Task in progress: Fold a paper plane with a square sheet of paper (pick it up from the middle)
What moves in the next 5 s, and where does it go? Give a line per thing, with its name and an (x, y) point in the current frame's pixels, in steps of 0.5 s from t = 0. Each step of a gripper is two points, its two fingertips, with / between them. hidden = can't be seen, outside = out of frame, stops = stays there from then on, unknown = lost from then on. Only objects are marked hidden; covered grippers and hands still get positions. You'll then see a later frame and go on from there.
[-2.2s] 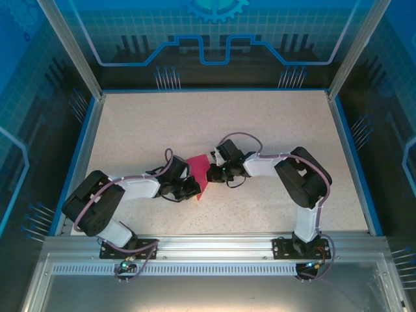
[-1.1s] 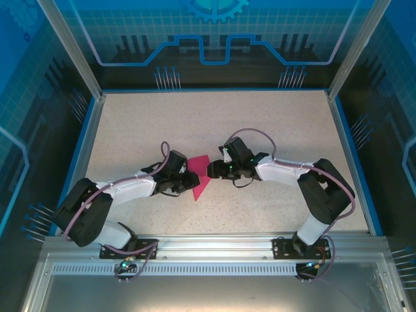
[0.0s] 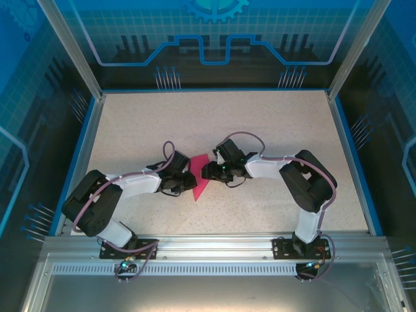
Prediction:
red folded paper: (199, 173) (200, 172) (206, 169) (212, 167) (218, 164) (224, 163) (222, 167) (221, 172) stops
robot's left gripper: (190, 185)/(193, 184) (190, 185)/(193, 184) (187, 182)/(194, 179) (187, 180)/(200, 178) (186, 180)/(200, 178) (184, 179)/(199, 176) (186, 178)/(200, 175) (199, 184)/(211, 190) (207, 182)/(216, 189) (211, 183)/(218, 190) (212, 182)/(217, 187)
robot's right gripper: (203, 176)/(212, 178) (201, 178)/(206, 179) (211, 175)/(211, 175) (222, 178)/(222, 178) (223, 172)/(223, 172) (223, 160)/(223, 160) (220, 167)/(220, 167) (222, 176)/(222, 176) (222, 178)/(222, 178) stops

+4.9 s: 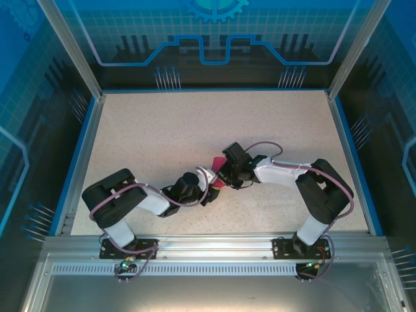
robot's left gripper: (212, 183)/(218, 189) (212, 182)/(214, 184) (212, 183)/(212, 184) (211, 186)/(211, 186) (209, 188)/(209, 188) (208, 188)/(209, 188) (208, 187)/(212, 187) (208, 186)/(212, 186) (209, 185)/(209, 185) (207, 185)/(207, 185) (206, 183)/(206, 183)
robot's right gripper: (221, 179)/(221, 179) (223, 177)/(227, 181) (228, 171)/(236, 176) (225, 173)/(231, 175) (218, 174)/(221, 175) (219, 176)/(221, 177) (218, 176)/(222, 178) (217, 176)/(222, 178) (218, 176)/(224, 179) (215, 176)/(220, 178) (211, 175)/(217, 177)

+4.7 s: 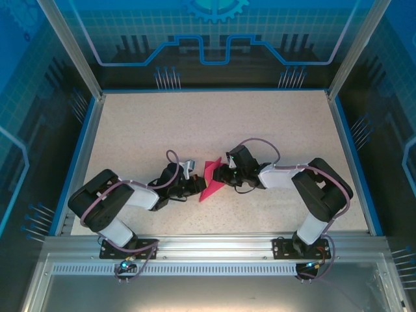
robot's left gripper: (207, 184)/(207, 184) (205, 184)/(205, 184) (205, 186)/(205, 186) (205, 186)/(206, 185) (202, 185)/(206, 183) (198, 189)/(203, 187) (201, 186)/(205, 184) (204, 186)/(204, 186) (209, 185)/(209, 185) stops

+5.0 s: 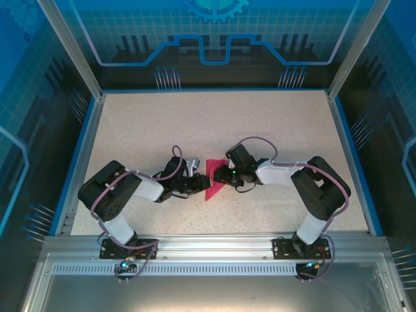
robot's left gripper: (209, 185)/(212, 184) (209, 184)/(212, 183) (210, 183)/(210, 183) (208, 184)/(208, 184) (207, 184)/(209, 183) (201, 183)/(205, 181) (200, 183)/(205, 182) (206, 187)/(209, 186) stops

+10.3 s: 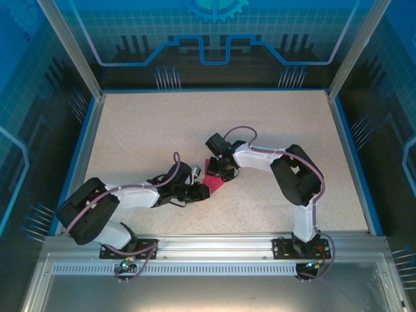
robot's right gripper: (213, 177)/(220, 179) (213, 177)/(220, 179) (213, 177)/(220, 179) (213, 177)/(220, 179) (213, 177)/(220, 179) (213, 177)/(220, 179) (212, 177)/(221, 179) (212, 176)/(221, 179) (217, 175)/(225, 177) (214, 177)/(215, 177) (212, 182)/(212, 182)

